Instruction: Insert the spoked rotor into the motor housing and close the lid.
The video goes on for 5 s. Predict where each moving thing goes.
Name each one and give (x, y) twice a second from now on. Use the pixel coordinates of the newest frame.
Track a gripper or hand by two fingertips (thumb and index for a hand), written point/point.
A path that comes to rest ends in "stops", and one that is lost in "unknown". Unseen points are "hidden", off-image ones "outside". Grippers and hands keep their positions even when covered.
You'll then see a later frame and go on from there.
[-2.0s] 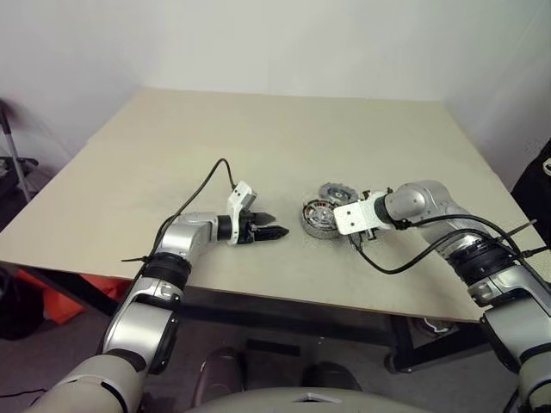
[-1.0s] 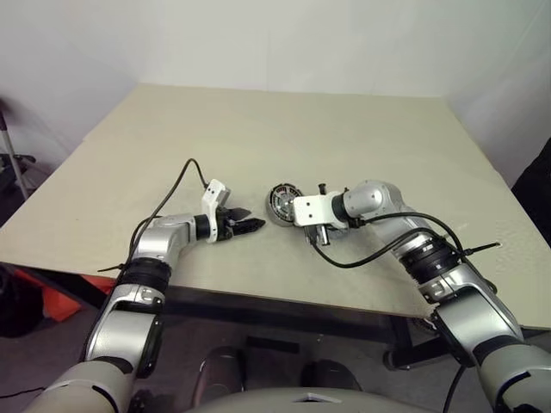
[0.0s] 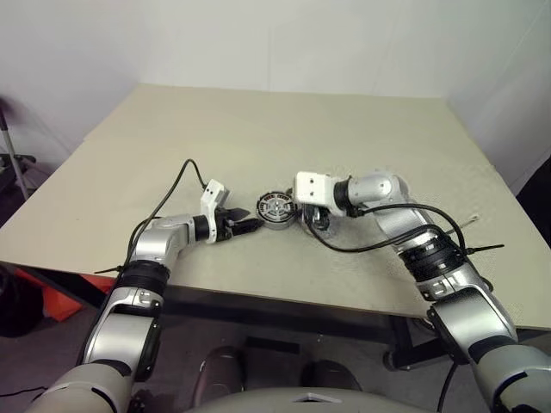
round metal motor housing: (277, 211) (279, 211) (280, 212) (276, 206) (254, 183) (210, 183) (203, 195) stops
spoked rotor: (276, 206) (278, 207) (279, 208) (276, 202) (254, 179) (209, 179) (202, 192) stops
grey hinged housing lid: (320, 222) (322, 223) (324, 224) (319, 216) (292, 193) (251, 192) (243, 195) (239, 196) stops
left gripper: (264, 223)/(251, 213) (267, 225)/(255, 213) (269, 226)/(258, 213) (271, 228)/(262, 213) (272, 227)/(262, 213) (274, 228)/(263, 213) (261, 225)/(248, 209) (212, 214)/(196, 192) (206, 207)/(201, 188) (193, 198)/(193, 185) (183, 203)/(188, 177)
right gripper: (288, 213)/(287, 195) (301, 218)/(302, 210) (315, 224)/(318, 224) (321, 229)/(328, 232) (328, 244)/(347, 228) (331, 250)/(352, 223) (323, 247)/(342, 216) (307, 242)/(323, 210) (300, 237)/(316, 206) (296, 232)/(314, 201) (290, 229)/(309, 199)
human hand: outside outside outside (291, 223)/(254, 196) (268, 199)/(233, 174) (232, 183)/(201, 172) (257, 177)/(232, 159) outside (536, 183)/(545, 181) (520, 173)/(528, 171) (519, 173)/(528, 172)

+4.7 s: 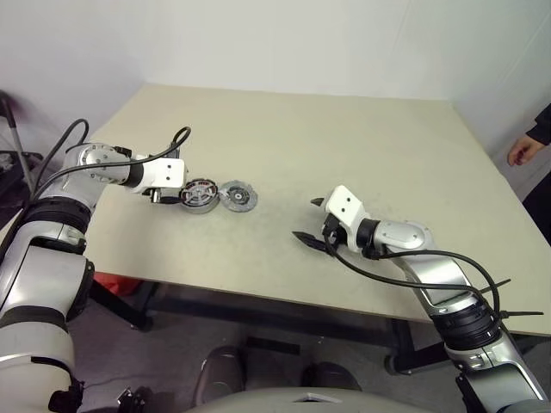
round metal motor housing: (199, 196) (199, 196) (200, 196) (201, 196) (201, 196) (201, 194) (198, 190) (223, 178) (261, 181) (300, 188) (308, 199)
spoked rotor: (198, 193) (199, 192) (199, 192) (200, 192) (201, 192) (199, 190) (195, 188) (221, 176) (260, 179) (300, 186) (308, 196)
grey hinged housing lid: (238, 196) (238, 196) (238, 196) (239, 196) (239, 196) (237, 191) (225, 175) (248, 168) (289, 177) (333, 189) (344, 201)
left gripper: (185, 200)/(188, 179) (182, 205)/(189, 176) (181, 210)/(191, 176) (182, 215)/(195, 179) (184, 215)/(196, 182) (190, 206)/(195, 187) (190, 202)/(195, 189) (215, 189)/(220, 177) (252, 190)/(256, 178) (289, 195)/(294, 182) (295, 204)/(301, 190)
right gripper: (292, 231)/(310, 201) (289, 227)/(308, 197) (288, 223)/(309, 194) (290, 221)/(311, 193) (291, 220)/(312, 192) (291, 219)/(313, 191) (291, 219)/(313, 191) (294, 221)/(315, 194) (312, 233)/(338, 207) (334, 246)/(365, 223) (338, 249)/(371, 227)
human hand: (511, 164)/(519, 163) (524, 178)/(533, 177) (534, 185)/(543, 184) (538, 181)/(547, 181) (541, 181)/(549, 180) (544, 183)/(549, 182) (544, 184)/(549, 182) (547, 187)/(549, 184) stops

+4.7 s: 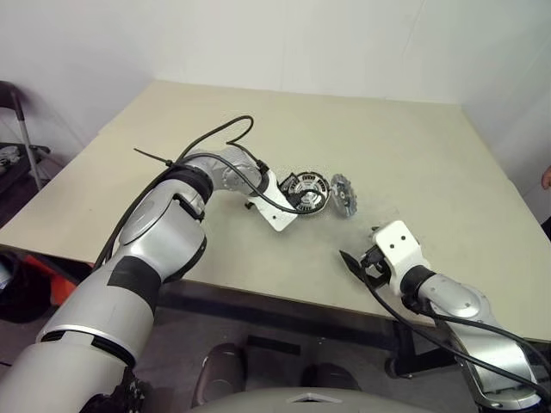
round metal motor housing: (309, 193) (307, 203) (304, 213) (303, 219) (303, 219) (303, 219) (303, 219) (301, 219) (296, 217) stops
spoked rotor: (309, 191) (307, 200) (304, 209) (303, 214) (303, 214) (303, 214) (303, 214) (301, 215) (296, 214) stops
grey hinged housing lid: (343, 195) (344, 205) (345, 215) (346, 221) (345, 221) (345, 221) (345, 221) (342, 221) (338, 216) (334, 208) (325, 194)
left gripper: (298, 200)/(302, 187) (294, 207)/(300, 192) (289, 214)/(298, 198) (277, 188)/(287, 176) (299, 171)/(290, 162) (283, 198)/(272, 194) (285, 214)/(269, 201) (285, 219)/(271, 203) stops
right gripper: (339, 250)/(371, 228) (338, 248)/(370, 227) (337, 246)/(370, 225) (331, 239)/(363, 219) (332, 228)/(363, 208) (342, 221)/(368, 205) (374, 205)/(380, 208) (363, 216)/(371, 238) (346, 201)/(355, 230) (334, 179)/(342, 212) (314, 163)/(320, 191)
human hand: (544, 188)/(549, 186) (543, 189)/(549, 187) (542, 189)/(549, 187) (545, 193)/(549, 189) (548, 192)/(549, 189) outside (546, 188)/(549, 185) (545, 185)/(549, 182) (538, 182)/(547, 181) (537, 179)/(546, 179) (536, 178)/(545, 177)

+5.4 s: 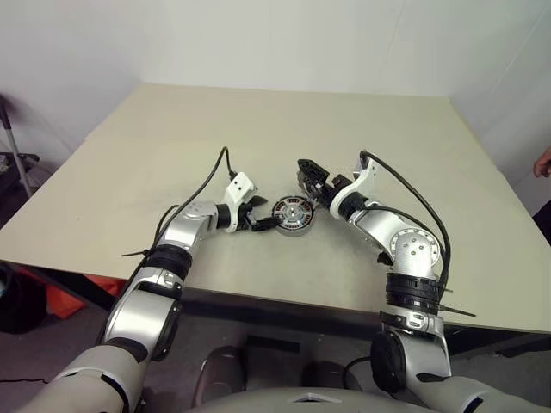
round metal motor housing: (294, 216) (292, 216) (291, 216) (287, 218) (280, 221) (273, 224) (279, 226) stops
grey hinged housing lid: (312, 188) (305, 192) (298, 195) (289, 202) (281, 209) (272, 217) (279, 220) stops
left gripper: (282, 220)/(268, 201) (282, 220)/(267, 201) (281, 219)/(266, 201) (273, 219)/(260, 200) (263, 219)/(251, 199) (252, 219)/(241, 199) (253, 218)/(239, 198) (256, 221)/(242, 201) (258, 225)/(244, 205) (254, 231)/(243, 209) (253, 234)/(242, 211)
right gripper: (298, 159)/(303, 182) (284, 168)/(300, 180) (270, 177)/(296, 178) (264, 186)/(292, 178) (263, 195)/(290, 180) (262, 204)/(288, 182) (264, 212)/(288, 191) (266, 217)/(288, 198) (268, 222)/(288, 205) stops

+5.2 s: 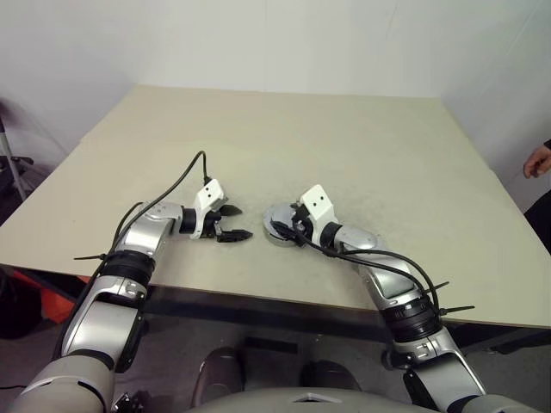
left gripper: (253, 234)/(243, 212) (253, 234)/(243, 212) (253, 234)/(243, 212) (253, 234)/(243, 212) (266, 207)/(259, 198) (274, 199)/(269, 196) (275, 200)/(270, 198) (276, 202)/(271, 200) (275, 222)/(270, 220) (276, 227)/(271, 224) (277, 226)/(272, 224)
human hand: (526, 177)/(535, 176) (527, 179)/(535, 177) outside outside (543, 183)/(534, 175) (530, 181)/(521, 173) (490, 161)/(480, 155) (449, 142)/(439, 138) (446, 142)/(435, 138) (449, 143)/(437, 140) outside

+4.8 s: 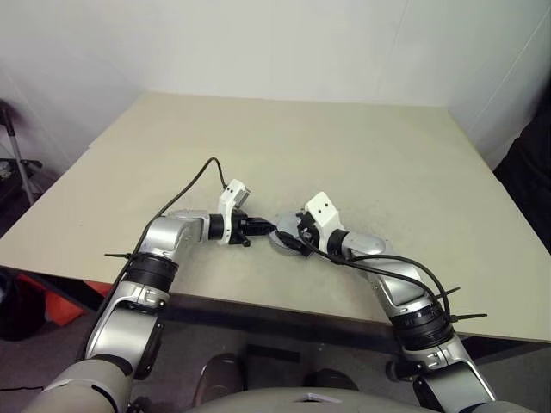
round metal motor housing: (288, 234) (288, 233) (288, 233) (288, 233) (287, 232) (286, 231) (285, 229) (290, 213) (282, 177) (268, 164) (261, 167)
grey hinged housing lid: (288, 230) (288, 229) (288, 228) (288, 228) (287, 227) (286, 225) (285, 223) (290, 208) (282, 172) (268, 160) (261, 163)
left gripper: (277, 227)/(272, 225) (276, 225)/(271, 223) (277, 225)/(272, 223) (276, 227)/(271, 225) (273, 229)/(268, 227) (269, 230)/(264, 227) (265, 230)/(261, 228) (258, 208)/(254, 211) (244, 173)/(246, 188) (243, 156)/(247, 176) (251, 156)/(251, 176)
right gripper: (275, 231)/(296, 214) (279, 214)/(303, 200) (289, 207)/(316, 199) (305, 217)/(319, 219) (304, 221)/(312, 232) (289, 217)/(300, 237) (284, 220)/(294, 237) (291, 203)/(299, 220) (284, 167)/(290, 186) (271, 154)/(277, 174) (263, 156)/(271, 176)

